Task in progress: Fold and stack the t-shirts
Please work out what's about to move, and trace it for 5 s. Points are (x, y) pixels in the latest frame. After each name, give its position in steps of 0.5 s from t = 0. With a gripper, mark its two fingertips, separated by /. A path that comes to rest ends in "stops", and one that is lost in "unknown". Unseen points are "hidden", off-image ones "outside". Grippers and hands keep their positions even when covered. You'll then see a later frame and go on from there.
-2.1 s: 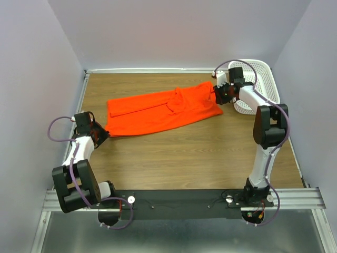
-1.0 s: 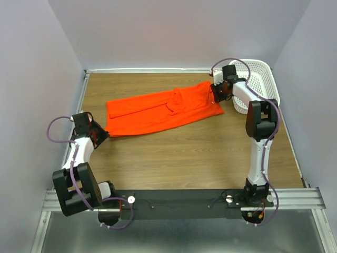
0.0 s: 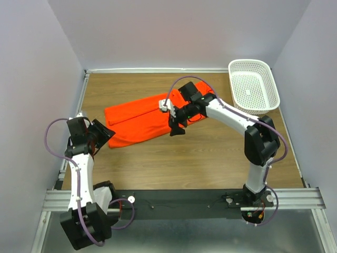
orange t-shirt: (161, 114) (161, 114) (161, 114) (162, 116) (170, 127) (179, 137) stops
robot's left gripper: (109, 137)/(114, 132) (79, 116)/(93, 108) (69, 120)/(84, 111) (71, 120)/(86, 111) (95, 114)/(107, 110) (138, 121)/(147, 120) (179, 151)/(182, 152) (181, 172)/(183, 173) (180, 174)/(180, 174) (177, 175)/(177, 175) (172, 154)/(178, 156)
robot's right gripper: (171, 135)/(169, 122) (140, 160)/(134, 146) (126, 146)/(125, 136) (128, 146)/(128, 146) (163, 169)/(163, 169) (199, 174)/(192, 155) (215, 133)/(223, 126) (213, 133)/(221, 127) (212, 134)/(220, 128) stops

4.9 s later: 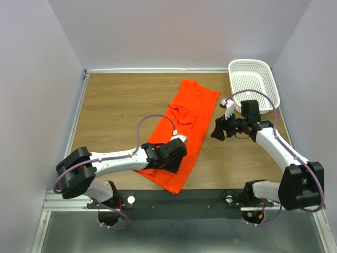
robot's left gripper: (171, 166)/(178, 169) (158, 110)/(163, 109) (166, 106)/(170, 105) (168, 102)/(171, 101) (168, 106)/(170, 105) (168, 106)/(170, 105) (168, 105)/(170, 104) (169, 105)/(171, 104) (169, 104)/(171, 104) (162, 105)/(167, 103) (153, 90)/(162, 90)
robot's right gripper: (211, 135)/(219, 128) (204, 126)/(209, 121) (181, 121)/(186, 117) (177, 111)/(185, 108) (178, 115)/(183, 112) (179, 116)/(183, 113) (178, 114)/(183, 111) (180, 114)/(181, 113) (177, 119)/(179, 118) (172, 123)/(178, 115) (210, 111)/(218, 107)

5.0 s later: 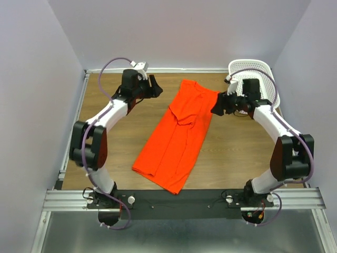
orange t-shirt: (178, 137) (178, 137) (178, 137) (178, 137) (178, 137) (178, 137) (176, 136) (169, 130) (164, 129) (161, 128) (161, 128)
robot's left gripper: (153, 90)/(162, 90) (170, 93)/(176, 94) (177, 97)/(180, 98) (173, 95)/(177, 95) (173, 93)/(177, 94) (176, 96)/(176, 96) (174, 96)/(174, 96) (154, 92)/(154, 92) (142, 94)/(142, 94) (127, 84)/(137, 80) (119, 106)/(127, 104)
robot's right gripper: (210, 111)/(218, 107) (211, 112)/(219, 108) (212, 112)/(219, 109) (212, 113)/(219, 109) (214, 112)/(220, 109) (214, 112)/(220, 109) (215, 112)/(221, 109) (215, 112)/(222, 109) (215, 116)/(220, 113) (200, 134)/(204, 122) (195, 170)/(186, 155)

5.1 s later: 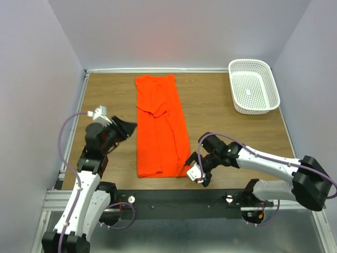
orange t-shirt: (161, 128) (161, 128) (161, 128) (161, 128) (161, 128) (161, 128) (161, 128) (161, 125) (160, 114) (159, 109) (159, 107)
robot's left gripper: (132, 126)/(136, 124) (135, 155)/(142, 149) (143, 172)/(149, 167) (144, 179)/(151, 174) (144, 178)/(152, 173) (149, 175)/(150, 174) (152, 172)/(152, 172) (153, 169)/(153, 169) (152, 132)/(152, 132) (151, 112)/(151, 112) (148, 105)/(148, 105)
robot's right gripper: (195, 178)/(185, 165) (192, 178)/(183, 167) (191, 176)/(184, 166) (190, 175)/(184, 166) (190, 175)/(184, 166) (189, 175)/(183, 166) (187, 176)/(182, 171) (182, 167)/(182, 167) (176, 128)/(176, 128) (173, 105)/(173, 105) (173, 99)/(173, 99)

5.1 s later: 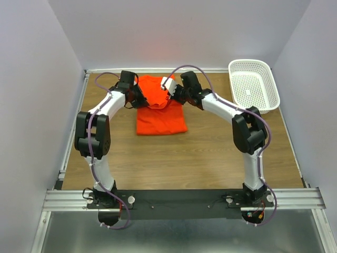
orange t-shirt: (159, 106) (159, 105) (159, 105) (158, 104) (158, 104) (158, 104) (158, 104) (158, 104) (158, 104) (159, 108) (166, 123)
robot's left gripper: (148, 105)/(148, 105) (146, 102)/(146, 102) (146, 100)/(146, 100) (146, 100)/(148, 99) (131, 90)/(141, 84) (136, 141)/(144, 135) (135, 133)/(143, 127) (136, 131)/(143, 125) (139, 130)/(141, 129) (141, 132)/(141, 132) (150, 156)/(150, 156)
robot's right gripper: (173, 97)/(173, 97) (173, 96)/(173, 96) (174, 93)/(174, 93) (172, 95)/(175, 90) (173, 97)/(181, 87) (184, 134)/(181, 120) (183, 133)/(180, 121) (183, 133)/(181, 124) (181, 129)/(180, 124) (181, 127)/(181, 127) (193, 149)/(193, 149)

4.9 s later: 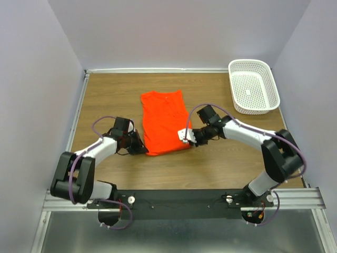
orange t-shirt: (165, 123) (168, 121) (168, 98) (167, 90) (173, 112) (181, 133) (181, 123) (181, 114) (180, 112) (179, 112) (177, 111)
robot's left gripper: (148, 151)/(148, 151) (151, 132)/(151, 132) (150, 93)/(150, 93) (152, 82)/(152, 82) (157, 144)/(157, 144) (160, 163)/(160, 163) (167, 124)/(167, 124) (168, 101)/(168, 101) (163, 93)/(163, 93) (161, 100)/(161, 100) (156, 99)/(156, 99)
robot's right gripper: (190, 144)/(190, 144) (189, 134)/(189, 134) (185, 88)/(185, 88) (185, 88)/(185, 88) (195, 131)/(195, 131) (208, 166)/(208, 166) (200, 128)/(200, 128) (205, 101)/(205, 101) (202, 98)/(202, 98) (199, 93)/(199, 93) (195, 92)/(195, 92)

